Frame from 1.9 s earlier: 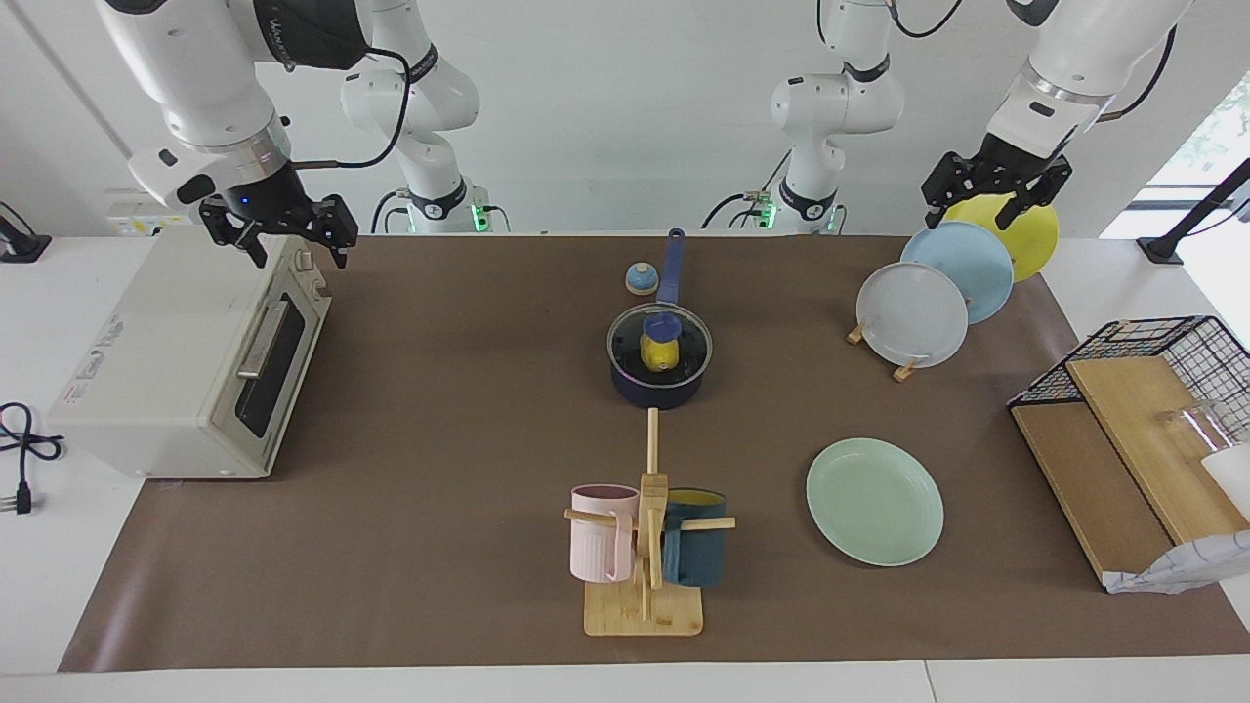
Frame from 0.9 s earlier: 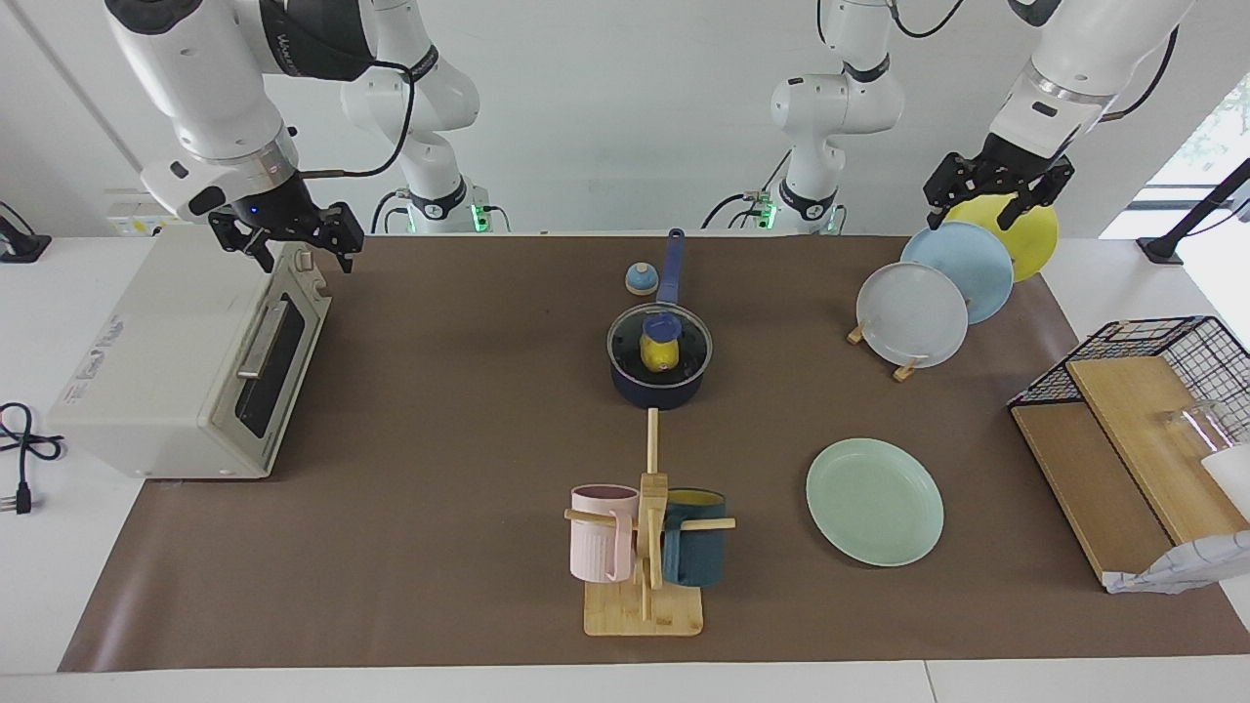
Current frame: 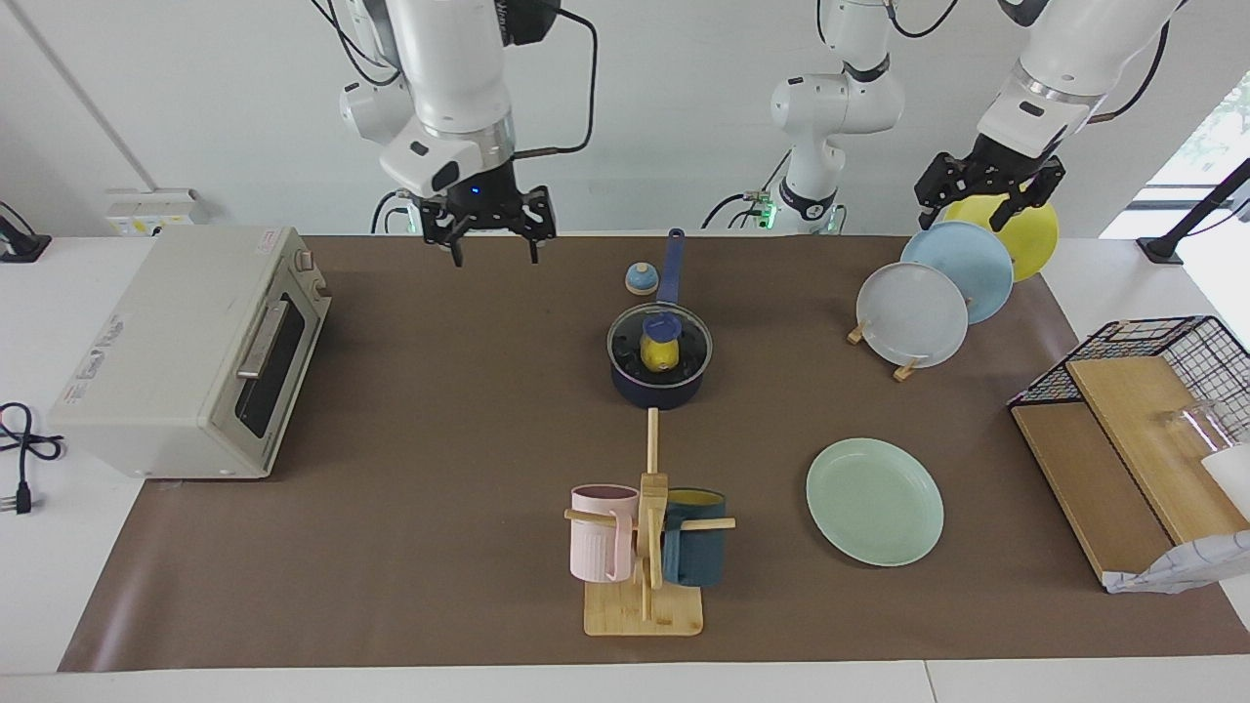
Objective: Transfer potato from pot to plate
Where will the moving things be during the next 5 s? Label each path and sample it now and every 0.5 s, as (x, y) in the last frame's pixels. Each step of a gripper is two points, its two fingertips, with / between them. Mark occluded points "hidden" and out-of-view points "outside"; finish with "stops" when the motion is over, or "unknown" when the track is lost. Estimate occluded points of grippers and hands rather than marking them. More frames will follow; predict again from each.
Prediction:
glass lid with blue knob: (660, 344) (660, 344) (660, 344) (660, 344) (660, 344) (660, 344) (603, 364) (490, 407) (422, 433) (407, 433) (408, 430)
robot's left gripper: (929, 224)/(995, 225) (933, 224)/(999, 224) (934, 228)/(998, 224) (933, 228)/(996, 224) (929, 230)/(992, 225) (923, 229)/(986, 225) (882, 230)/(947, 229) (751, 261)/(811, 259) (654, 339)/(706, 331) (640, 355)/(690, 345) (637, 354)/(685, 342)
robot's right gripper: (463, 263)/(533, 260) (626, 305)/(686, 302) (643, 331)/(697, 327) (635, 329)/(688, 325) (638, 331)/(680, 328) (642, 331)/(679, 329) (586, 348)/(627, 342) (466, 396)/(509, 387) (382, 433)/(423, 421) (379, 427)/(418, 416) (374, 421)/(423, 408)

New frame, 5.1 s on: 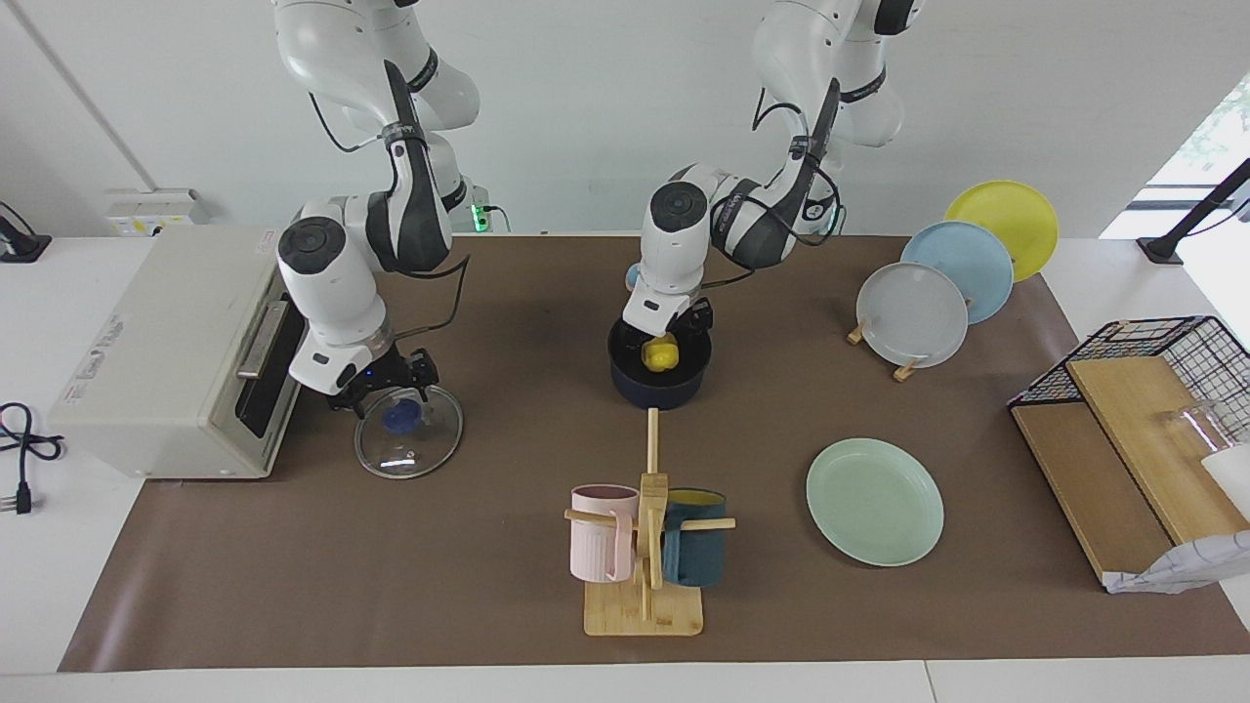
yellow potato: (660, 350) (660, 350) (660, 350) (658, 353) (672, 346) (757, 346) (859, 391) (882, 469) (866, 486) (853, 485) (852, 484)
robot's left gripper: (637, 353)/(686, 341) (631, 352)/(678, 340) (631, 354)/(675, 342) (639, 355)/(670, 347) (653, 347)/(685, 338) (718, 331)/(755, 323) (853, 381)/(891, 376) (865, 473)/(903, 469) (850, 481)/(887, 479) (845, 471)/(899, 469) (888, 433)/(950, 430)
robot's right gripper: (364, 414)/(421, 399) (309, 332)/(380, 321) (265, 272)/(340, 266) (270, 284)/(343, 278) (284, 260)/(357, 253) (278, 259)/(351, 253) (276, 260)/(349, 254) (270, 260)/(345, 254) (262, 266)/(335, 262) stops

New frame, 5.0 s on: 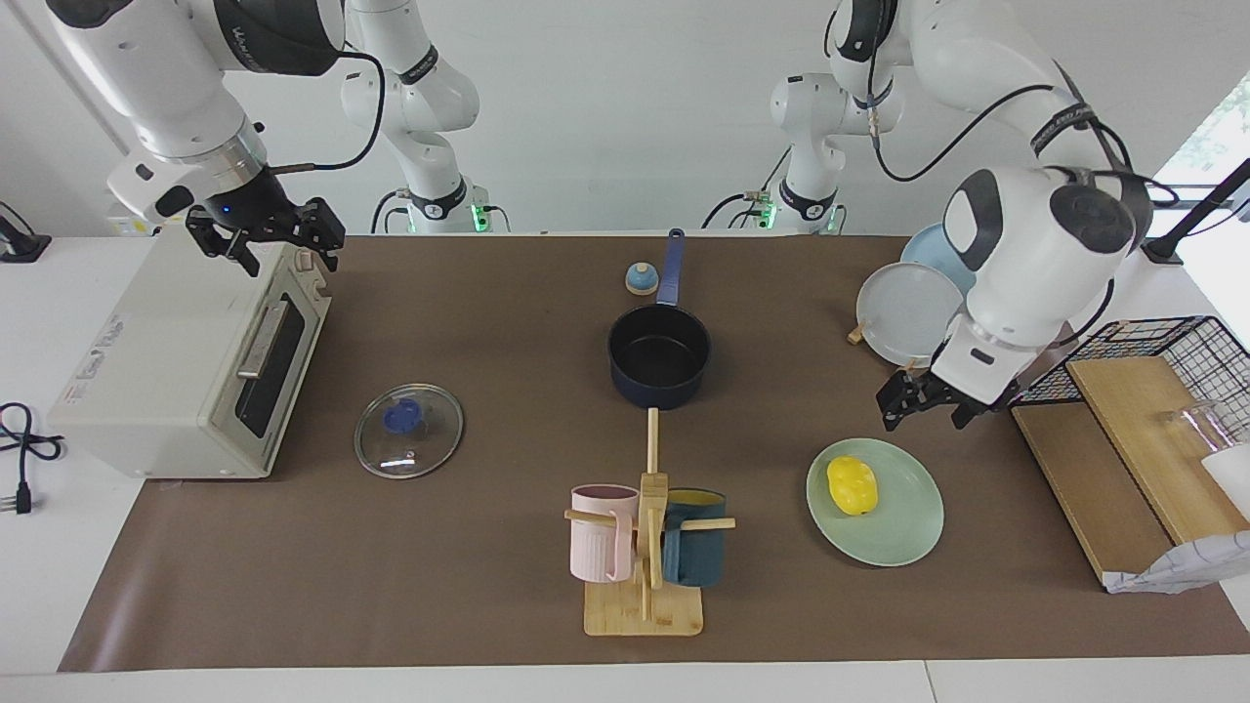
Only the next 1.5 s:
robot's left gripper: (894, 423)/(958, 420) (936, 293)/(1003, 289) (905, 257)/(967, 254) (916, 247)/(982, 245)

